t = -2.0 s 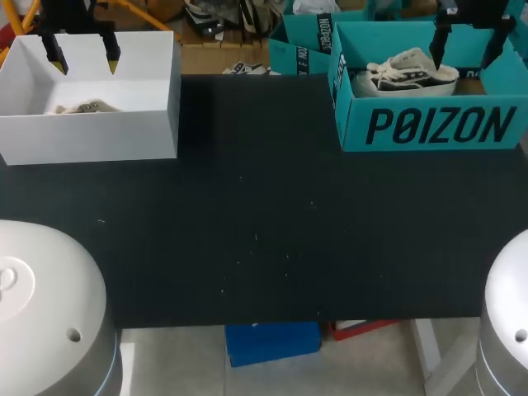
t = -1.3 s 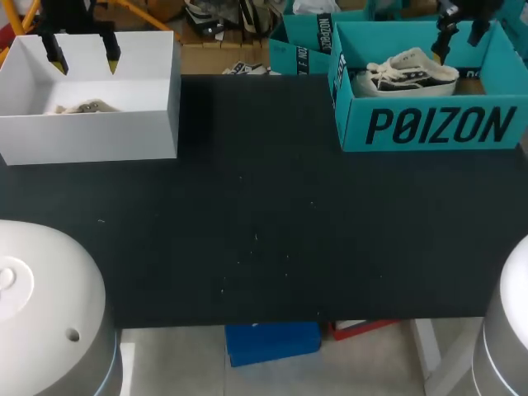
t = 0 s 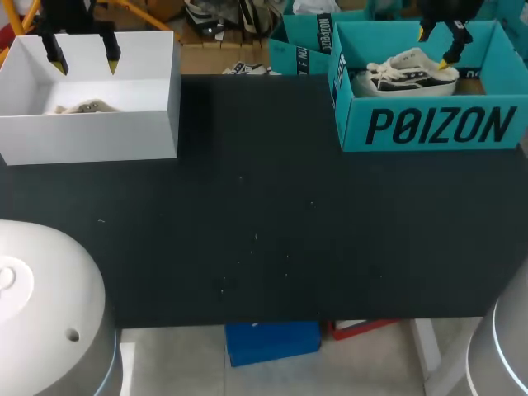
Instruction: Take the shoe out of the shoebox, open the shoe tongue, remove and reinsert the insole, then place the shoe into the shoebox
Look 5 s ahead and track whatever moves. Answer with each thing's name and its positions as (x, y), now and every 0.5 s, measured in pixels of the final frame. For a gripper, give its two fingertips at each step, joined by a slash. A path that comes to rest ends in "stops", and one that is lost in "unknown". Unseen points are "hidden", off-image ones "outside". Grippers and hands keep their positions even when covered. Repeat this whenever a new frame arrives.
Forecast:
black and white canvas sneaker: (406, 78) (406, 78) (406, 78) (406, 78) (406, 78) (407, 77) (413, 64) (417, 45) (406, 29) (358, 51) (311, 73)
robot's right gripper: (438, 68)/(423, 44) (430, 67)/(421, 55) (420, 77)/(415, 68) (417, 87)/(413, 80) (413, 97)/(410, 91) (411, 91)/(410, 91) (420, 73)/(420, 73) (427, 52)/(427, 51) (419, 30)/(418, 29) (372, 42)/(372, 41) (312, 91)/(312, 90)

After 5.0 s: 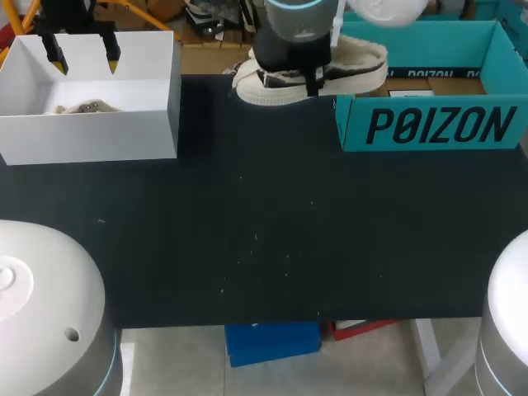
black and white canvas sneaker: (311, 73) (267, 132) (246, 167) (241, 181) (240, 187) (240, 192) stops
robot's right gripper: (312, 91)/(312, 90) (268, 150)/(268, 149) (248, 184)/(248, 183) (245, 197)/(245, 196) (244, 208)/(244, 207) (242, 204)/(243, 178) (260, 178)/(257, 139) (299, 175)/(290, 135) (303, 176)/(294, 136) (304, 176)/(294, 136) (303, 180)/(295, 140)

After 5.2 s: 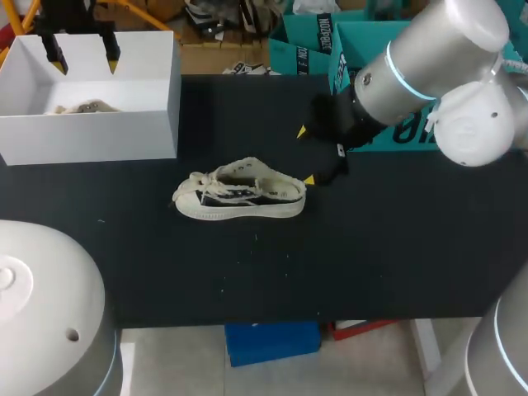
robot's right gripper: (306, 183)/(301, 143) (298, 191)/(301, 153) (294, 199)/(296, 164) (287, 204)/(288, 170) (279, 215)/(281, 182) (278, 213)/(280, 181) (282, 209)/(285, 176) (285, 209)/(288, 177) (278, 212)/(281, 181) (275, 215)/(278, 184) (272, 215)/(275, 187)

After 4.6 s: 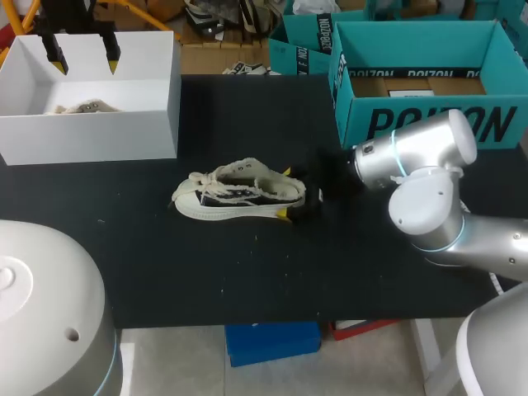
robot's left gripper: (67, 71)/(110, 71) (67, 71)/(110, 71) (74, 74)/(119, 76) (126, 94)/(172, 101) (152, 111)/(198, 122) (155, 109)/(200, 121) (192, 129)/(234, 144) (212, 154)/(251, 171) (222, 168)/(258, 186) (222, 177)/(255, 196) (232, 182)/(246, 191)

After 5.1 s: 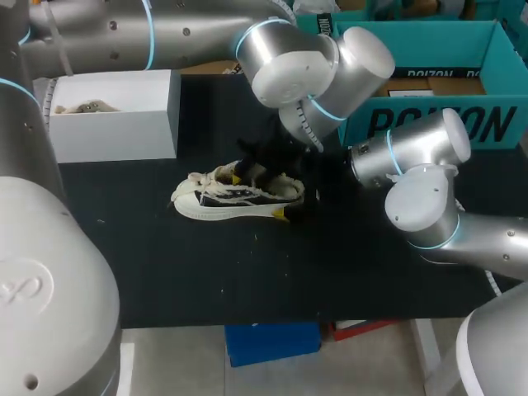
robot's left gripper: (234, 184)/(244, 189) (240, 179)/(241, 180) (234, 165)/(235, 165) (217, 158)/(217, 158) (197, 164)/(198, 164) (191, 174)/(192, 174) (183, 160)/(205, 167) (191, 127)/(218, 140) (219, 133)/(219, 134) (220, 136)/(220, 136) (238, 147)/(238, 147)

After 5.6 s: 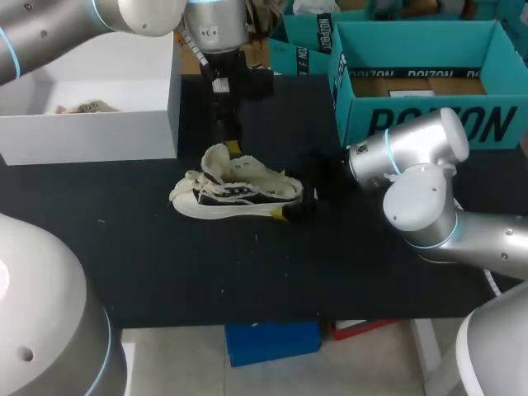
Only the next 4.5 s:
robot's left gripper: (237, 153)/(237, 153) (245, 159)/(245, 159) (248, 175)/(248, 175) (246, 190)/(246, 190) (247, 200)/(247, 200) (249, 207)/(249, 207) (250, 209)/(250, 209) (252, 206)/(250, 212) (247, 202)/(245, 213) (242, 200)/(239, 213)

